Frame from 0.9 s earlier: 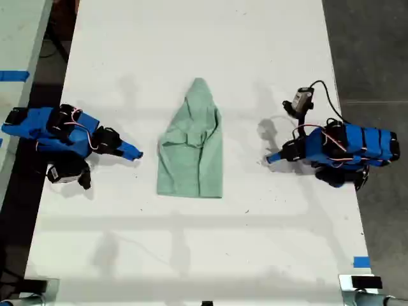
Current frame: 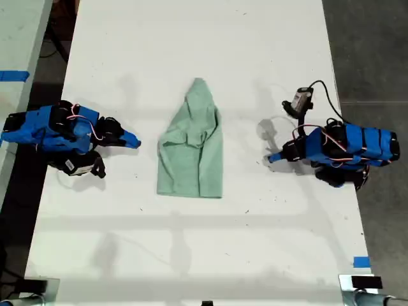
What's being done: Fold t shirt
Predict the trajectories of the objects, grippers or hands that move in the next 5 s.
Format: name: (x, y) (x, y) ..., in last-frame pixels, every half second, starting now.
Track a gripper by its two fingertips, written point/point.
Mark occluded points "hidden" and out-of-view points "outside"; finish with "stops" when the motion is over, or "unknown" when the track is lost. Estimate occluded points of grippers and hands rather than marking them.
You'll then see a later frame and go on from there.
green t-shirt: (193, 147) (193, 147) (193, 147) (192, 147) (188, 147) (196, 147) (205, 151) (212, 153) (217, 152) stops
robot's left gripper: (137, 147)/(138, 147) (135, 152)/(142, 150) (153, 161)/(163, 162) (163, 168)/(168, 168) (158, 164)/(159, 165) (178, 164)/(179, 164) (195, 170)/(196, 170) (205, 168)/(206, 168) (217, 167)/(225, 166) (216, 164)/(223, 163) (207, 155)/(214, 155)

